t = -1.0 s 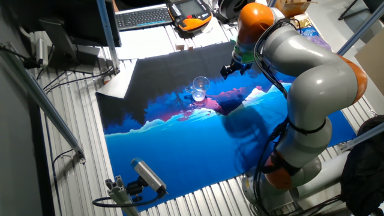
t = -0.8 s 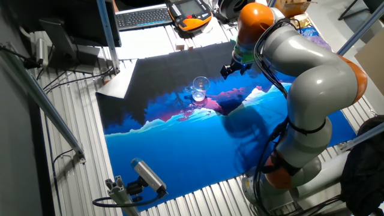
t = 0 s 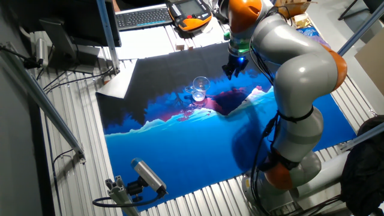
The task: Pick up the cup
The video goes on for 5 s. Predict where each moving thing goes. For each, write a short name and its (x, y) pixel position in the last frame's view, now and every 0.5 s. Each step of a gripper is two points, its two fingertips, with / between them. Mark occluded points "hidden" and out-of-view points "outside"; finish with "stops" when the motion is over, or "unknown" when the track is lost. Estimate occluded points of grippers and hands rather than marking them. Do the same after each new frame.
gripper: (229, 78)/(235, 76) (232, 77)/(232, 77) (232, 77)/(232, 77) (232, 77)/(232, 77) (232, 77)/(232, 77) (220, 78)/(223, 78) (207, 82)/(216, 82) (205, 85)/(214, 85) (206, 86)/(210, 86) (209, 85)/(210, 85) (213, 81)/(213, 81)

